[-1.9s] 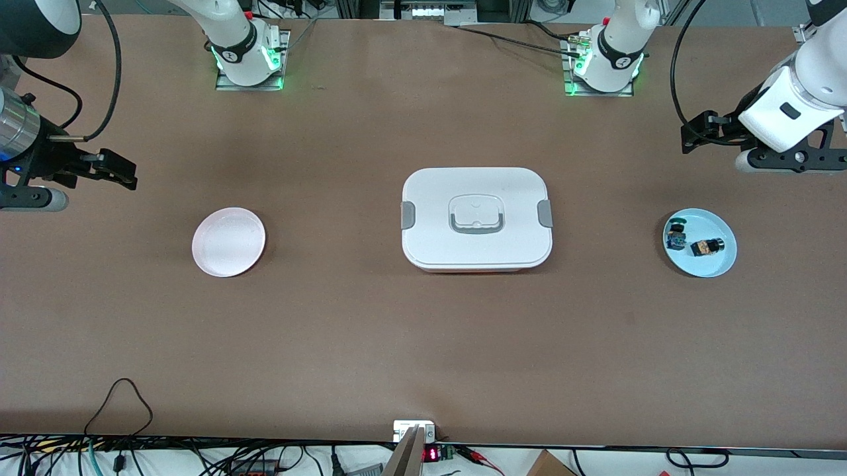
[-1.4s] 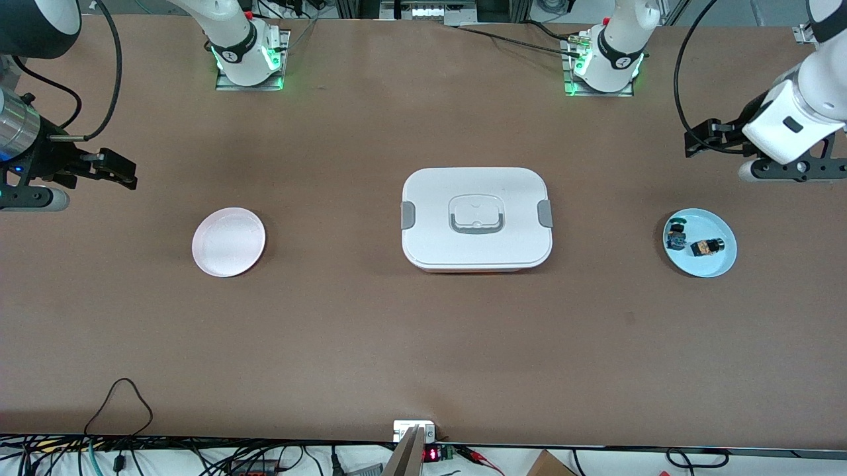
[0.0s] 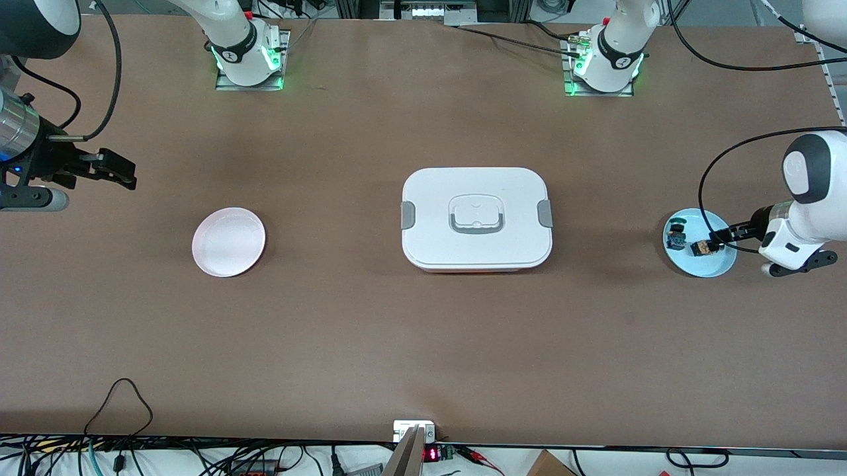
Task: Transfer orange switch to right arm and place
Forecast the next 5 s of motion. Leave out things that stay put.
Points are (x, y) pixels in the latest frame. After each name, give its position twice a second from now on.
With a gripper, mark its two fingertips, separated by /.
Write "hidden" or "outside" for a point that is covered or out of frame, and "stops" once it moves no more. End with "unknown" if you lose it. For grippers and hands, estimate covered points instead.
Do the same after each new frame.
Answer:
orange and black switch: (708, 246) (708, 246) (708, 246) (708, 246) (711, 243) (715, 239) (692, 234) (624, 227) (570, 221) (527, 217) (491, 202)
robot's left gripper: (712, 237)/(750, 227) (701, 252)/(736, 243) (698, 253)/(731, 245) (692, 250)/(724, 242) (690, 247)/(718, 240) (699, 244)/(724, 239) (696, 227)/(724, 234) (613, 218)/(628, 237) (558, 200)/(561, 231) (515, 199)/(515, 235) (479, 188)/(479, 226)
robot's right gripper: (76, 184)/(132, 185) (75, 184)/(131, 186) (70, 185)/(125, 187) (69, 186)/(124, 186) (68, 186)/(124, 186) (69, 186)/(124, 186) (68, 186)/(124, 186) (63, 185)/(118, 185) (74, 180)/(128, 179) (147, 182)/(186, 173) (244, 176)/(253, 167)

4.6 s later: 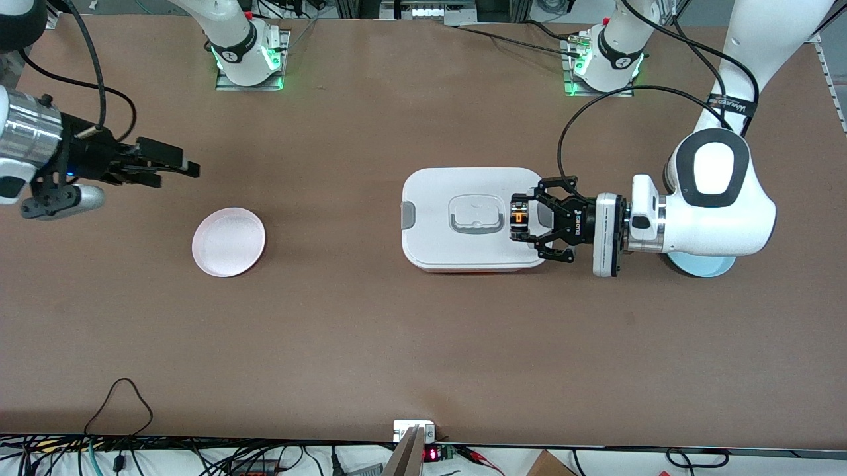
orange and black switch: (520, 217) (485, 200) (450, 182) (440, 184) (430, 185) (428, 188) (426, 191) (423, 192) (418, 189) (415, 185) (413, 181)
robot's left gripper: (511, 199)/(511, 235) (474, 184)/(473, 222) (447, 164)/(443, 202) (429, 165)/(425, 202) (427, 167)/(424, 204) (421, 169)/(419, 206) (422, 176)/(419, 212) (420, 176)/(417, 212) (416, 172)/(413, 208) (414, 167)/(411, 202) (411, 164)/(408, 198)
robot's right gripper: (164, 183)/(199, 173) (254, 177)/(259, 171) (300, 181)/(296, 181) (343, 186)/(339, 184) (376, 184)/(371, 183) (389, 185)/(381, 187) (420, 176)/(413, 178) (426, 178)/(422, 180) (427, 181)/(422, 182) (426, 190)/(419, 193) (426, 192)/(419, 194)

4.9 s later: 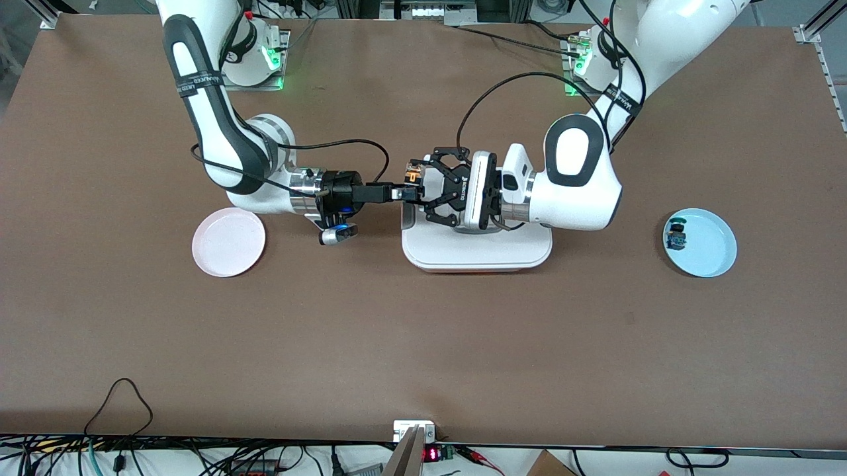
orange and black switch: (413, 181) (413, 182) (414, 185) (414, 187) (413, 186) (413, 186) (410, 186) (403, 184) (367, 180) (311, 181) hidden
robot's left gripper: (412, 164)/(408, 198) (411, 165)/(408, 199) (412, 169)/(409, 204) (412, 172)/(410, 207) (412, 170)/(409, 206) (411, 170)/(409, 206) (417, 164)/(413, 211) (474, 151)/(465, 200) (539, 137)/(540, 184) (586, 149)/(610, 188) (604, 154)/(635, 192)
robot's right gripper: (427, 191)/(420, 194) (424, 194)/(417, 197) (418, 198)/(411, 201) (419, 196)/(412, 198) (421, 195)/(416, 196) (421, 195)/(417, 196) (421, 194)/(417, 195) (418, 193)/(415, 194) (375, 188)/(375, 185) (311, 191)/(315, 187) (262, 200)/(271, 192)

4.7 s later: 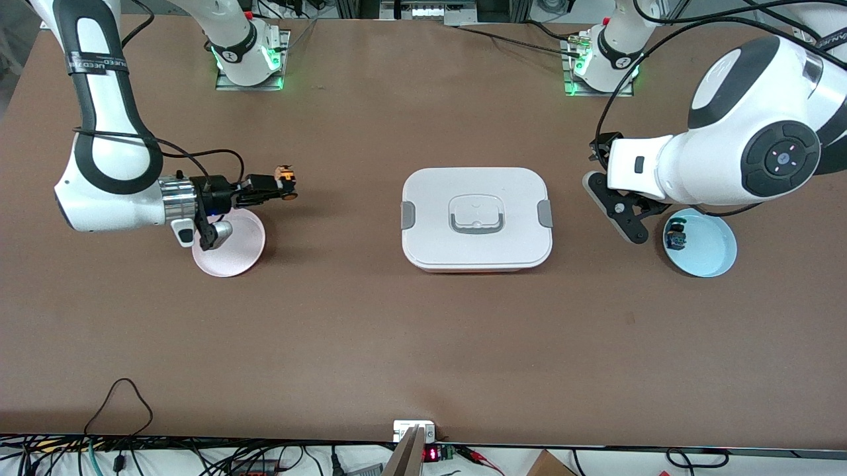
orange and black switch: (286, 182) hidden hidden hidden hidden hidden hidden (228, 239) stops
robot's left gripper: (595, 157)/(625, 195) (614, 145)/(646, 183) (640, 152)/(680, 188) (655, 159)/(703, 186) (689, 186)/(743, 195) (686, 162)/(740, 162) (683, 168)/(736, 168) stops
robot's right gripper: (286, 192)/(292, 186) (241, 212)/(252, 202) (206, 238)/(216, 224) (215, 246)/(221, 232) (224, 245)/(229, 231) (225, 248)/(232, 228) (211, 259)/(223, 226) (174, 255)/(202, 220) (166, 223)/(208, 206) (121, 189)/(170, 188) (39, 185)/(91, 186)

